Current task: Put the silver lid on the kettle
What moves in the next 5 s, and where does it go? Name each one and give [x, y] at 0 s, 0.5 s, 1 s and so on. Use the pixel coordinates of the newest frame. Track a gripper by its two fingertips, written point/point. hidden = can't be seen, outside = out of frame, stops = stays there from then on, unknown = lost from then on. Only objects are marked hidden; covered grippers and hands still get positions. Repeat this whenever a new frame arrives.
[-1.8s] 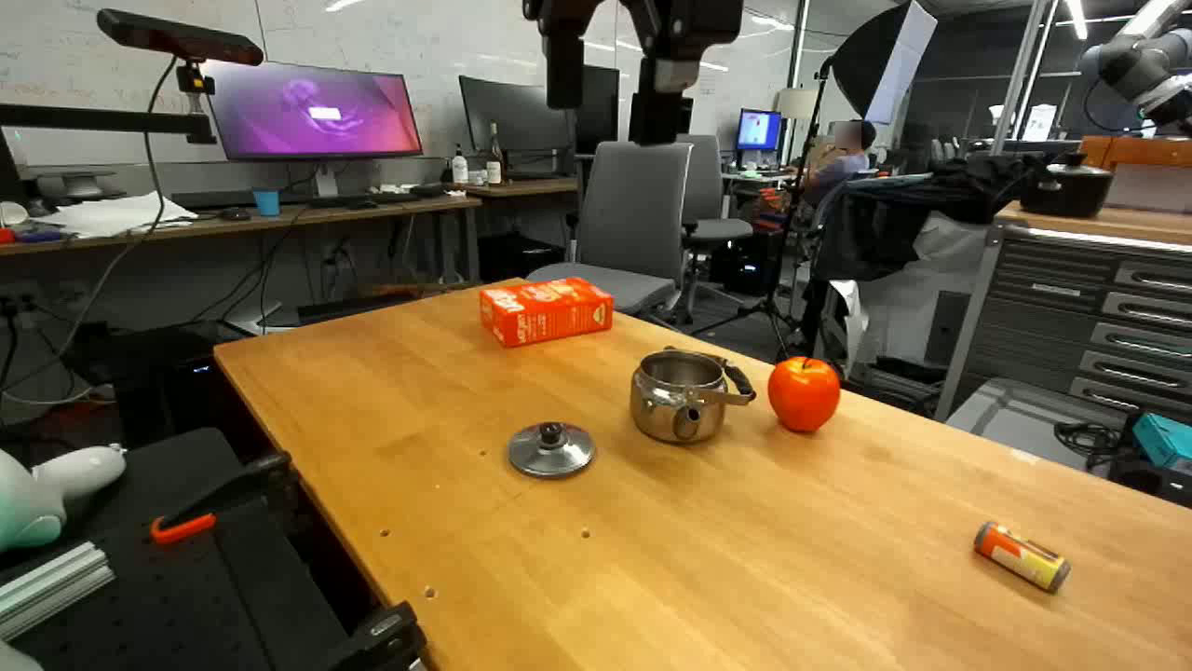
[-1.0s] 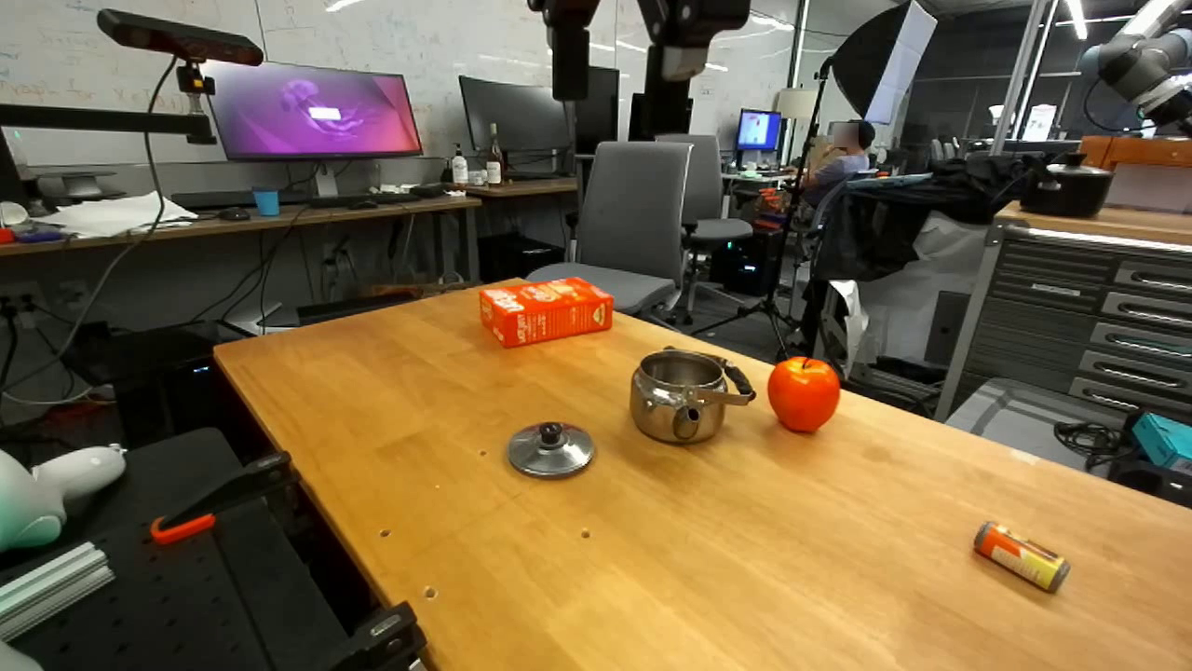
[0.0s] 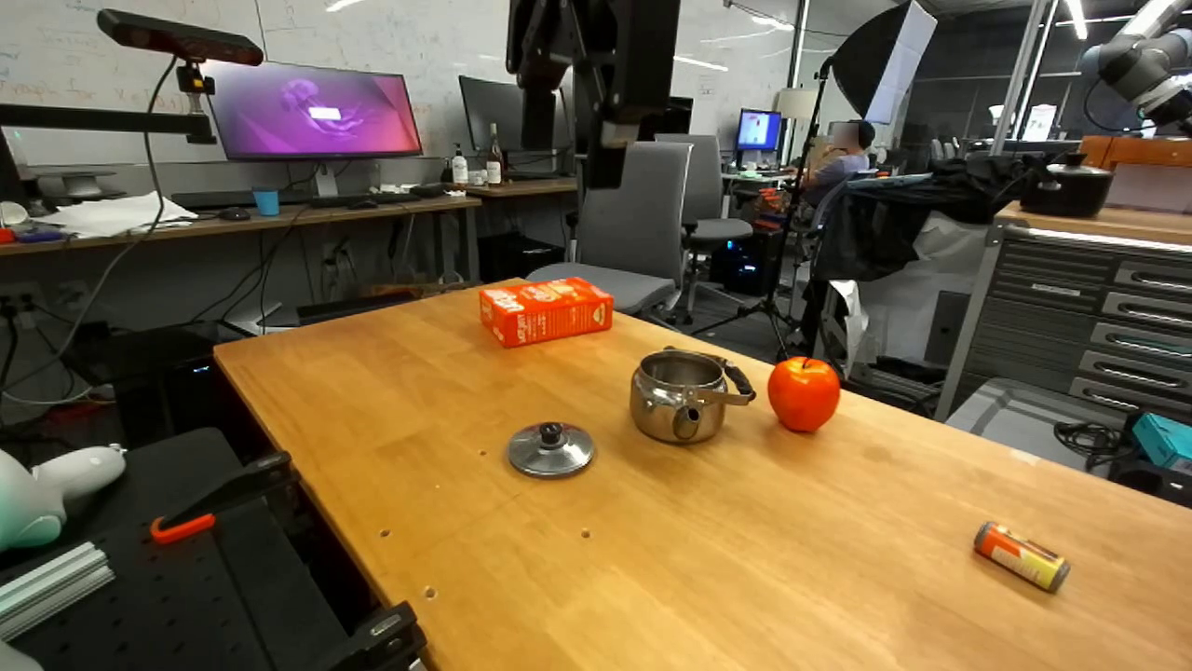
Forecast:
gripper: [604, 188]/[540, 154] [575, 236]/[520, 205] [582, 282]/[527, 252] [576, 326]/[526, 291] [567, 352]/[524, 311] [581, 373]/[542, 328] [583, 401]/[545, 356] [570, 421]/[532, 377] [562, 433]/[527, 388] [570, 441]/[535, 395] [574, 451]/[540, 405]

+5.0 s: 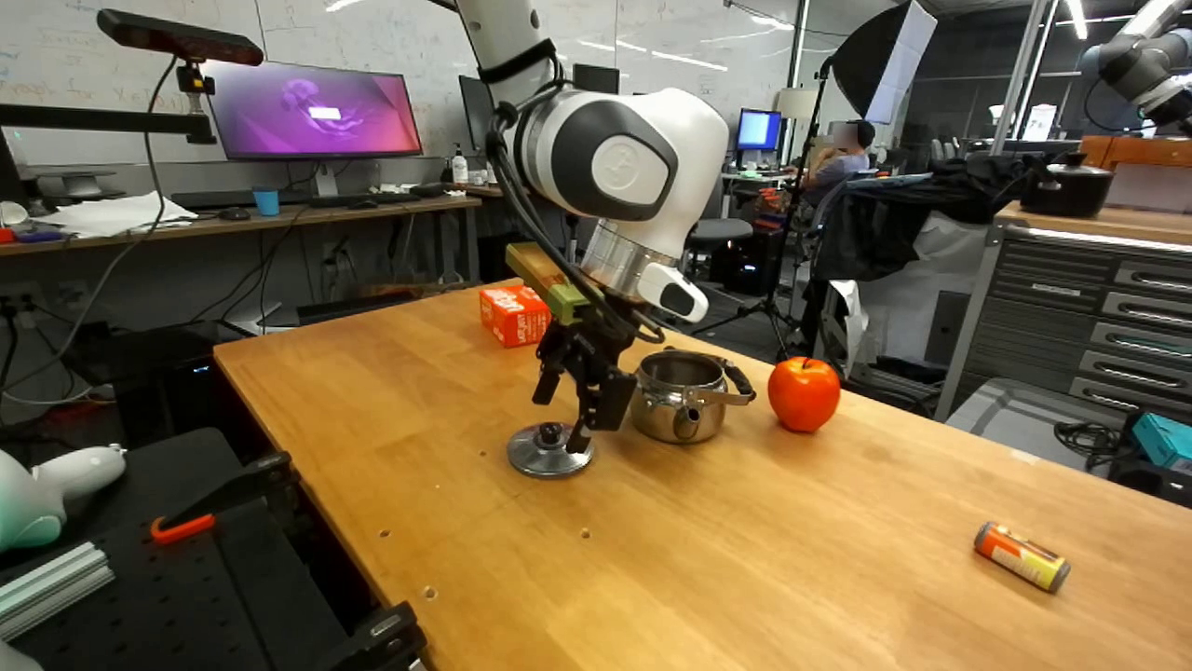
silver lid with black knob: [551, 447] [550, 447] [549, 447] [550, 439] [556, 413] [562, 388] [597, 340] [633, 292] [667, 252] [680, 270] [693, 288]
gripper: [574, 451]/[540, 405] [563, 447]/[548, 426] [560, 440]/[550, 426] [559, 440]/[550, 426] [567, 427]/[555, 414] [575, 381]/[562, 370] [608, 318]/[592, 310] [645, 267]/[628, 261] [684, 230]/[666, 224] [705, 222]/[686, 216] [721, 265]/[703, 255]

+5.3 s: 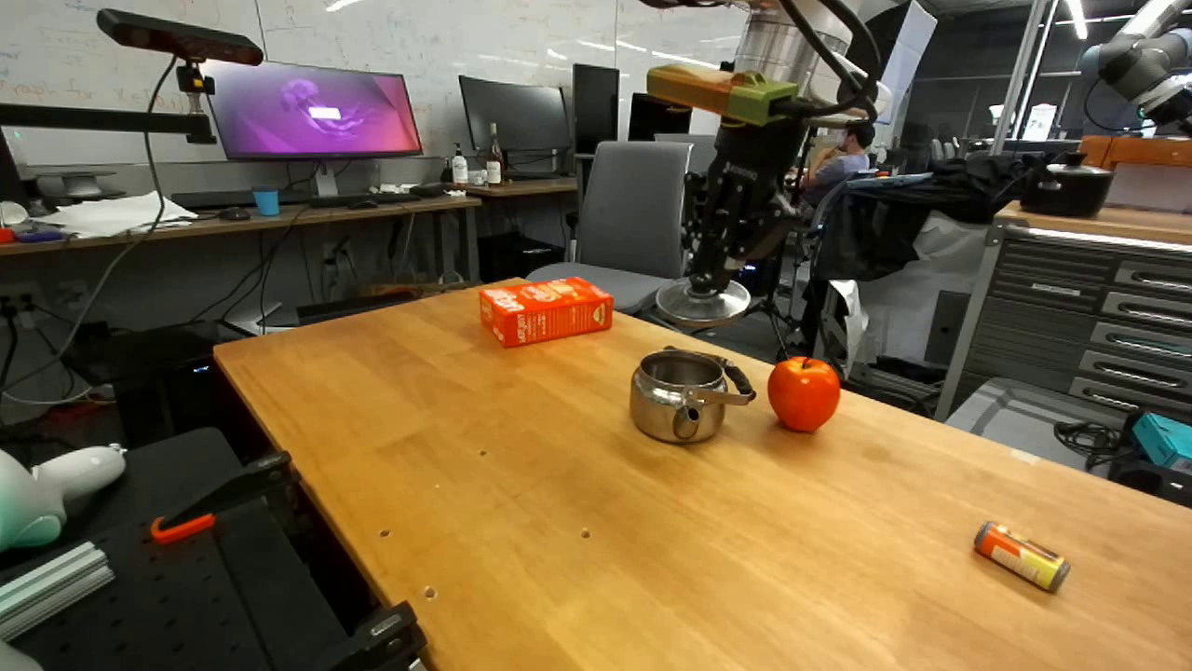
silver lid with black knob: [702, 300] [692, 313] [682, 326] [670, 350] [674, 350] [683, 355] [691, 360] [683, 363] [677, 366] [671, 370] [667, 375]
gripper: [718, 290]/[701, 280] [727, 293]/[710, 283] [695, 319]/[679, 309] [683, 346]/[668, 335] [687, 343]/[673, 333] [696, 346]/[681, 335] [704, 352]/[689, 341] [695, 356]/[680, 345] [691, 361]/[676, 349] [685, 364]/[670, 353] [678, 371]/[663, 360]

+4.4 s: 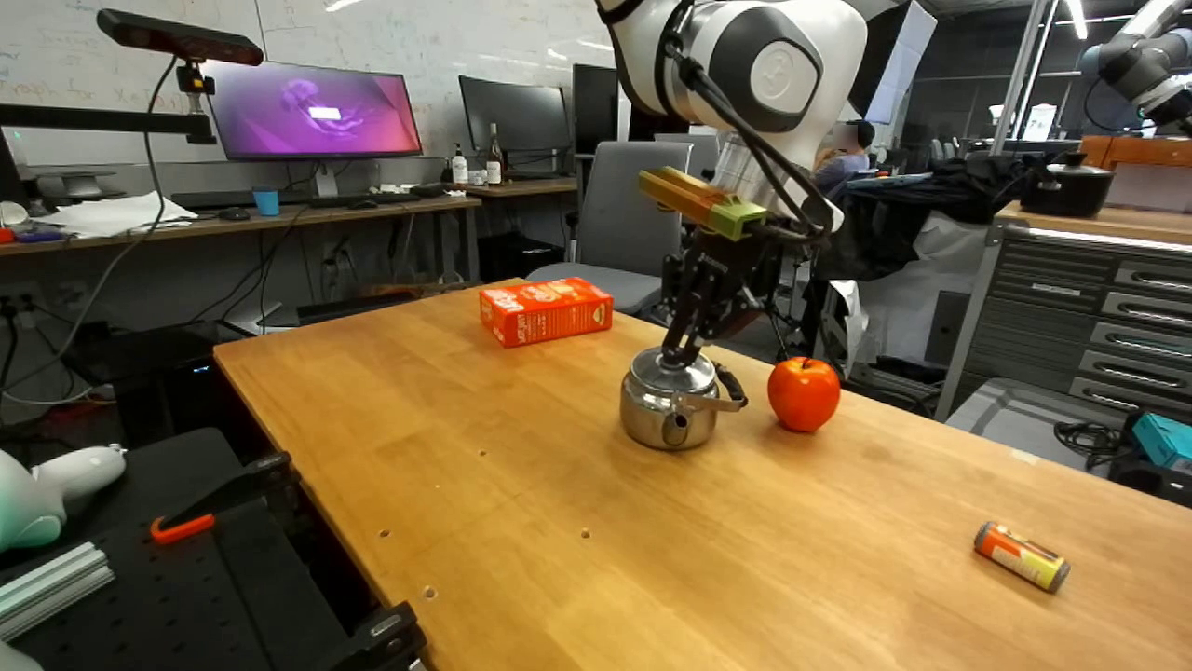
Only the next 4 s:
gripper: [686, 363]/[671, 352] [679, 369]/[664, 358] [683, 377]/[661, 362] [703, 366]/[652, 333] [721, 300]/[660, 274] [760, 235]/[682, 229] [728, 246]/[646, 239] [634, 268]/[561, 241] [611, 267]/[538, 235]

